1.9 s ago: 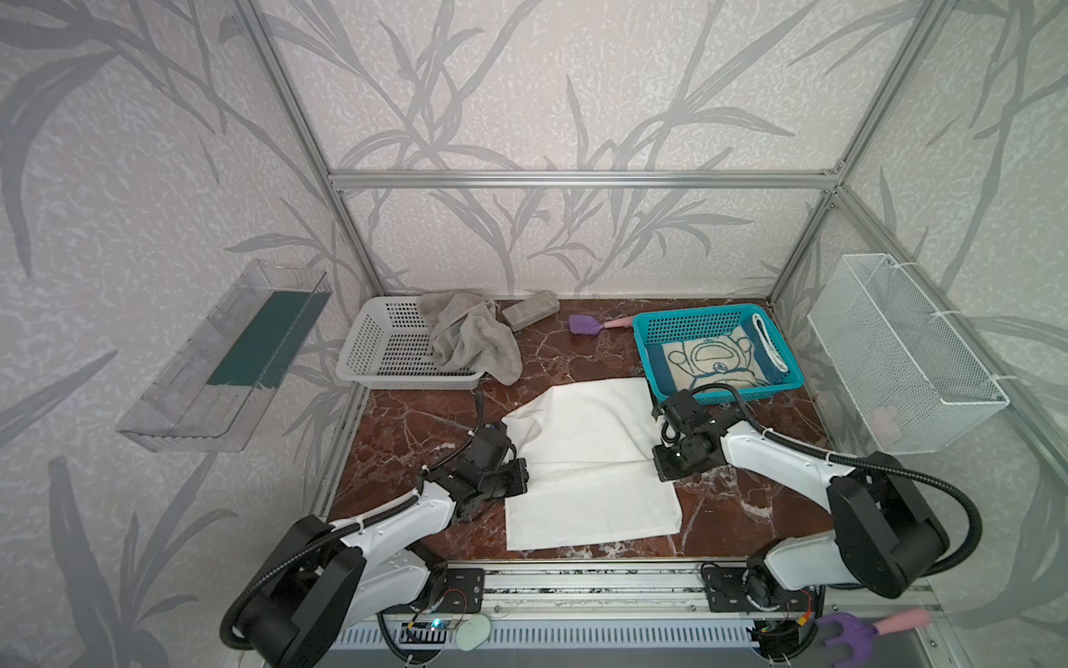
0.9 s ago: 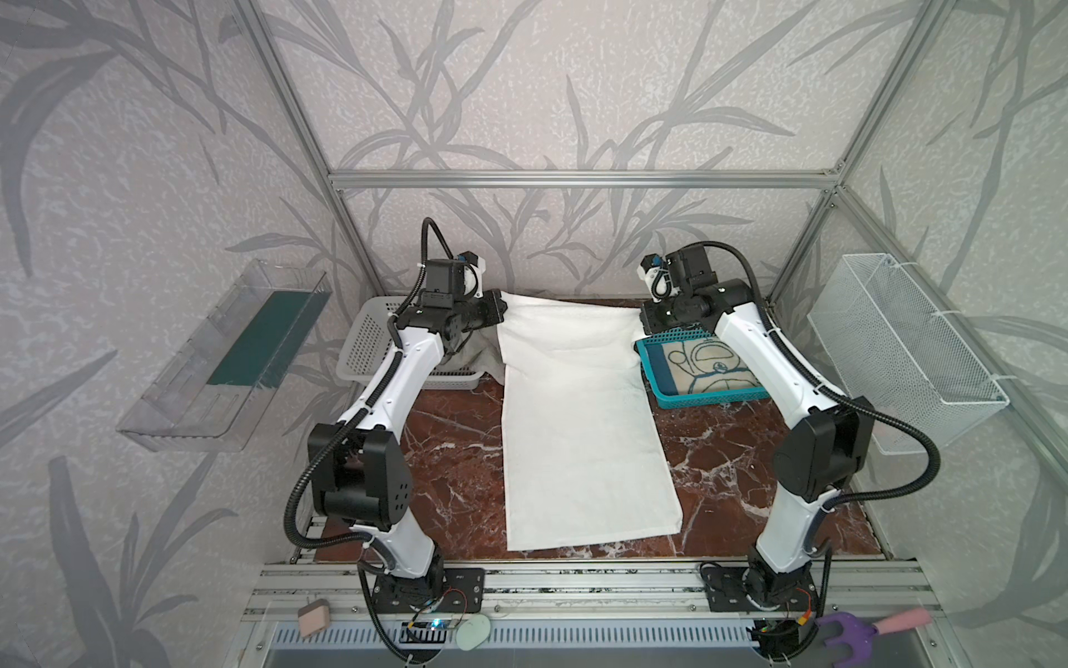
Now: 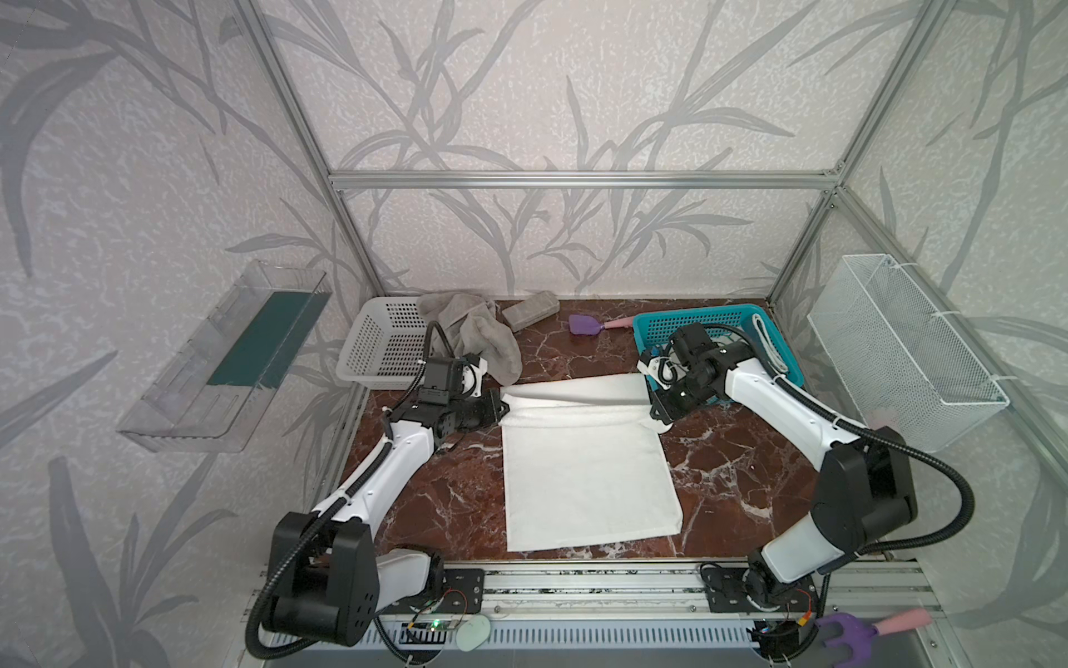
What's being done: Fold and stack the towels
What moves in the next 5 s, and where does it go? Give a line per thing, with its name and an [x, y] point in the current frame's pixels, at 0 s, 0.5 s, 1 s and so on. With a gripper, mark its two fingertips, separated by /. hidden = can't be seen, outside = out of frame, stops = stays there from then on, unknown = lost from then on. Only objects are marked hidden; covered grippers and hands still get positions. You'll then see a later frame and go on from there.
white towel: [589, 464] [589, 466] [589, 461] [591, 441] [594, 420] [593, 427] [585, 440] [578, 445] [581, 453] [574, 433] [571, 438]
robot's left gripper: [506, 407]/[506, 407] [506, 396]/[506, 395] [513, 473]/[513, 473] [525, 432]/[525, 432] [523, 418]/[523, 418] [516, 440]/[516, 440] [500, 462]/[500, 462] [500, 441]/[500, 441] [507, 480]/[507, 480] [495, 439]/[495, 439] [492, 450]/[492, 450]
robot's right gripper: [654, 415]/[655, 414] [661, 405]/[662, 405] [653, 457]/[654, 456] [650, 441]/[651, 440] [656, 414]/[657, 413] [656, 440]/[657, 440] [637, 467]/[638, 466] [652, 431]/[653, 430] [650, 467]/[650, 466] [632, 447]/[632, 447] [643, 454]/[643, 453]

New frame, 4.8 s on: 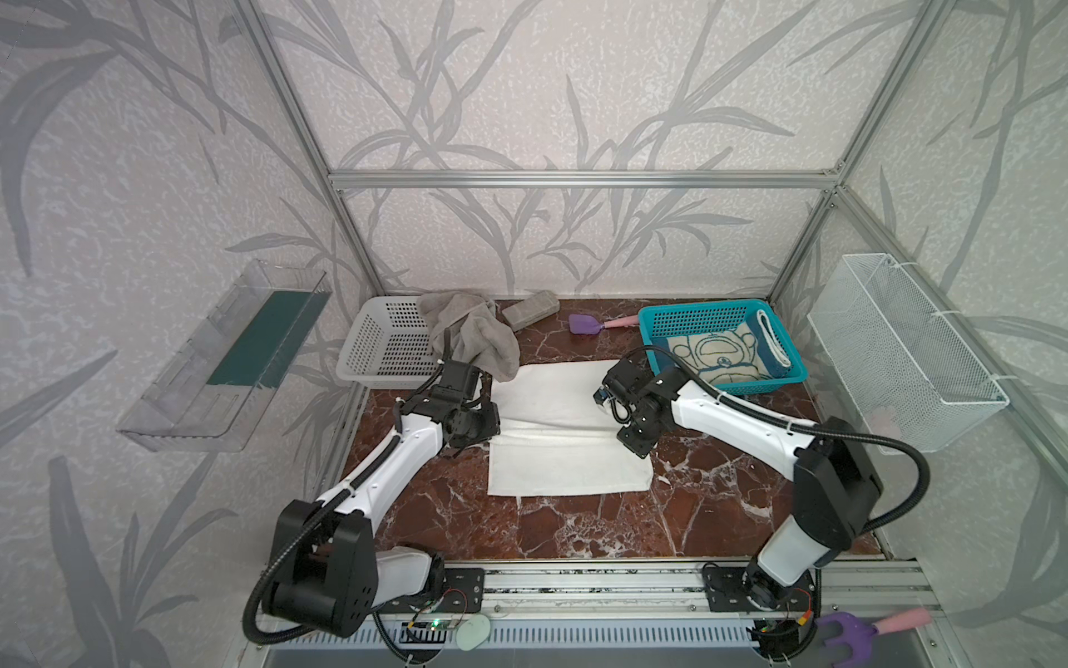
white towel: [571, 431] [572, 453] [572, 453] [572, 456] [571, 463] [565, 464] [554, 466] [548, 464] [555, 461] [556, 461] [565, 461]
robot's left gripper: [492, 430]/[492, 430] [492, 478]/[500, 474] [490, 451]/[505, 445] [512, 457]/[530, 455] [510, 486]/[529, 484] [526, 461]/[540, 458] [542, 497]/[555, 498] [550, 531]/[566, 535] [514, 487]/[532, 484] [515, 526]/[534, 527] [510, 517]/[529, 515]
robot's right gripper: [640, 442]/[641, 441] [642, 486]/[647, 480] [633, 485]/[643, 474] [598, 468]/[606, 463] [597, 466]/[606, 462] [596, 467]/[605, 463] [583, 469]/[591, 466] [578, 463]/[586, 461] [589, 460]/[596, 458] stops

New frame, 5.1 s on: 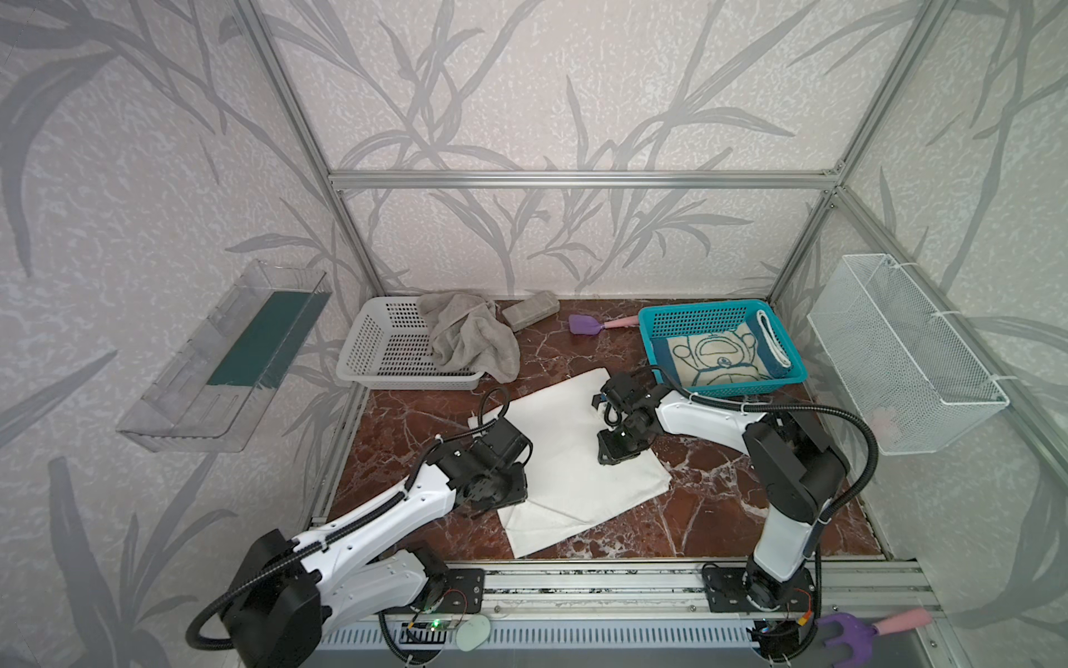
robot's left gripper: [509, 498]/[523, 494] [533, 507]/[534, 507] [514, 513]/[516, 512] [516, 498]/[516, 498] [542, 547]/[542, 547] [522, 514]/[522, 514] [513, 494]/[513, 494] [496, 469]/[504, 467] [487, 411]/[502, 405] [479, 400]/[498, 393] [481, 403]/[499, 397]
robot's right gripper: [600, 461]/[609, 458] [602, 463]/[611, 460] [603, 462]/[611, 459] [602, 461]/[610, 458] [600, 458]/[608, 456] [615, 461]/[625, 458] [651, 484]/[662, 482] [651, 498]/[666, 495] [616, 385]/[627, 382] [619, 374]/[630, 373] [622, 385]/[635, 383]

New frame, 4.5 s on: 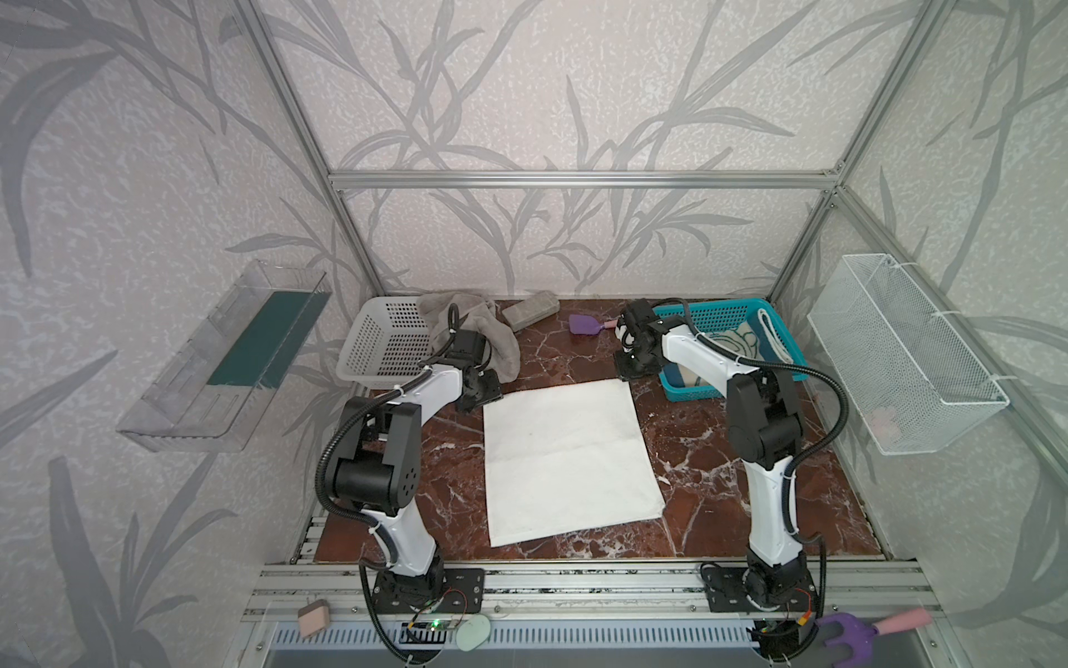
white towel: [571, 463] [571, 463] [572, 463] [572, 459] [571, 441] [572, 458] [572, 459] [572, 462] [574, 467] [575, 458] [575, 438]
robot's left gripper: [479, 400]/[498, 393] [481, 403]/[499, 397] [493, 397]/[497, 396] [496, 392]/[496, 392] [492, 379]/[492, 379] [491, 420]/[491, 420] [489, 416]/[489, 416] [488, 459]/[488, 459] [491, 466]/[491, 466] [495, 473]/[495, 473] [496, 434]/[496, 434]
robot's right gripper: [618, 375]/[630, 374] [622, 385]/[635, 383] [620, 386]/[627, 386] [615, 383]/[616, 383] [623, 365]/[624, 365] [639, 411]/[640, 411] [642, 404]/[643, 403] [643, 446]/[644, 446] [652, 446]/[653, 446] [645, 446]/[645, 446] [649, 419]/[650, 419]

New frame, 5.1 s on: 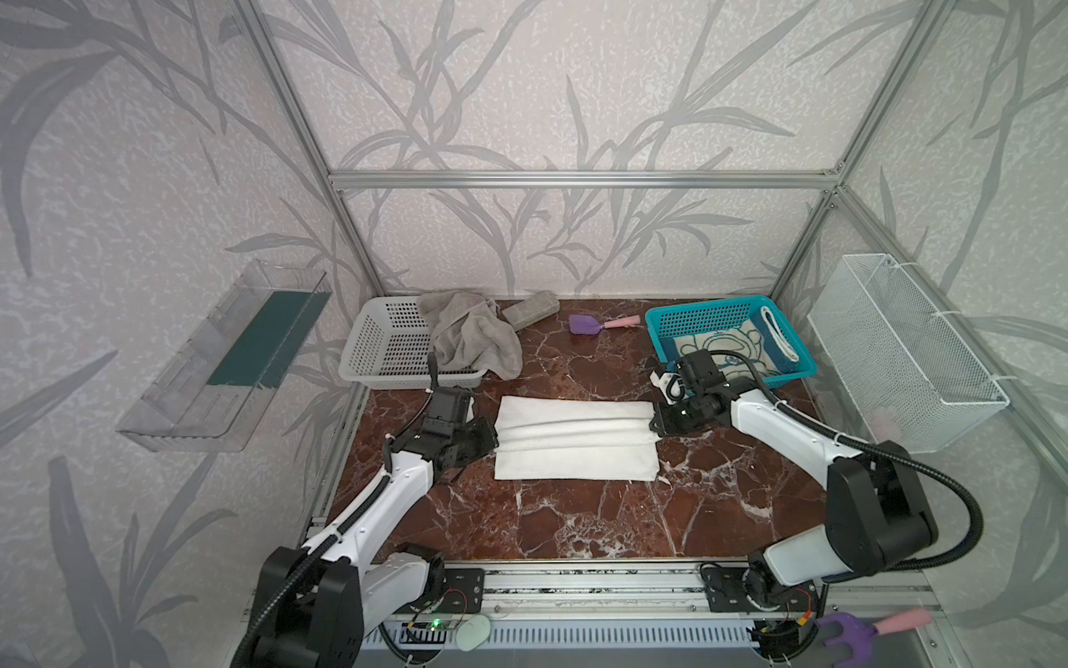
robot's left gripper: [495, 438]/[495, 438] [490, 474]/[498, 469] [479, 452]/[493, 446] [543, 449]/[558, 448] [608, 463]/[619, 467] [601, 476]/[614, 482] [597, 474]/[612, 481] [615, 459]/[628, 465] [604, 466]/[618, 471] [582, 434]/[599, 436] [551, 445]/[570, 446]
robot's right gripper: [652, 427]/[653, 427] [650, 465]/[661, 465] [649, 446]/[664, 447] [641, 479]/[655, 478] [642, 431]/[653, 432] [643, 413]/[644, 413] [651, 419]/[668, 422] [642, 454]/[665, 462] [629, 443]/[630, 443] [625, 410]/[648, 414] [651, 430]/[676, 432]

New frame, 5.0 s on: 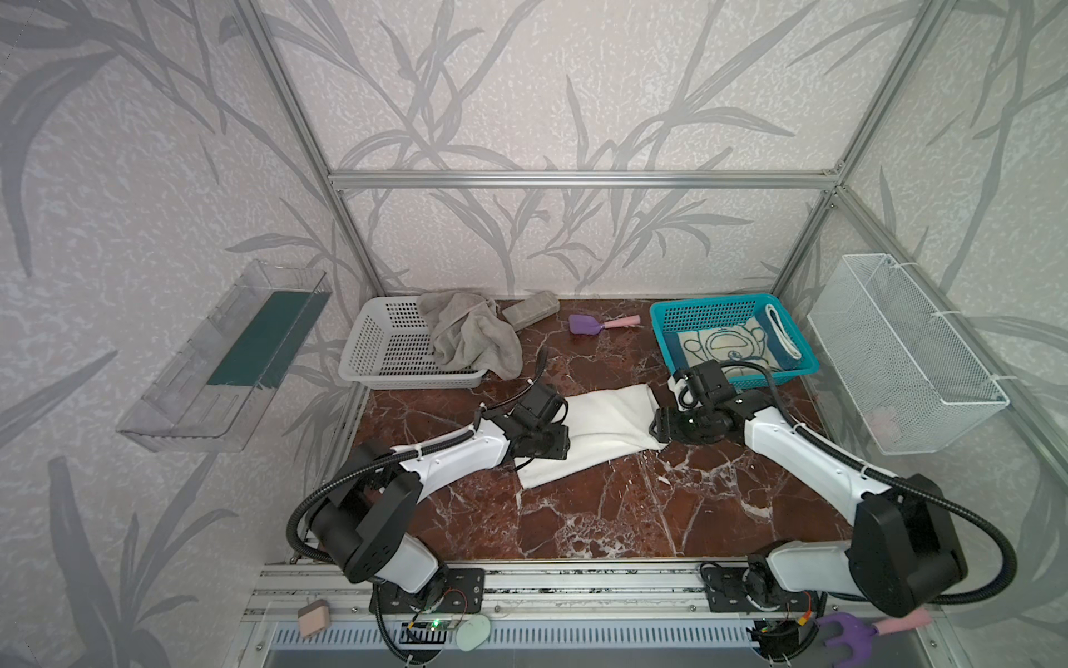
white towel: [582, 434] [579, 437] [575, 440] [572, 443] [572, 443] [571, 446] [565, 450] [603, 397] [653, 357] [636, 394] [636, 392]
teal plastic basket: [733, 342] [733, 342] [733, 342] [733, 342] [733, 342] [733, 342] [733, 342] [733, 342] [733, 342] [706, 385] [701, 396]
blue and cream patterned towel: [734, 347] [734, 347] [734, 347] [734, 347] [734, 347] [734, 347] [734, 347] [734, 347] [734, 349] [708, 393] [702, 405]
robot's left gripper: [551, 445]/[570, 446] [533, 482]/[551, 485] [512, 486]/[530, 489] [551, 493]/[564, 498] [529, 499]/[542, 503] [608, 426]/[620, 429] [591, 445]/[603, 446] [577, 435]/[592, 435] [560, 432]/[576, 431] [561, 436]/[577, 435] [554, 442]/[569, 441]
robot's right gripper: [651, 430]/[676, 432] [640, 423]/[644, 423] [638, 435]/[644, 435] [637, 409]/[639, 409] [634, 415]/[656, 415] [623, 415]/[646, 416] [600, 429]/[612, 430] [614, 383]/[616, 382] [714, 356]/[717, 356] [662, 417]/[664, 417] [679, 376]/[682, 375]

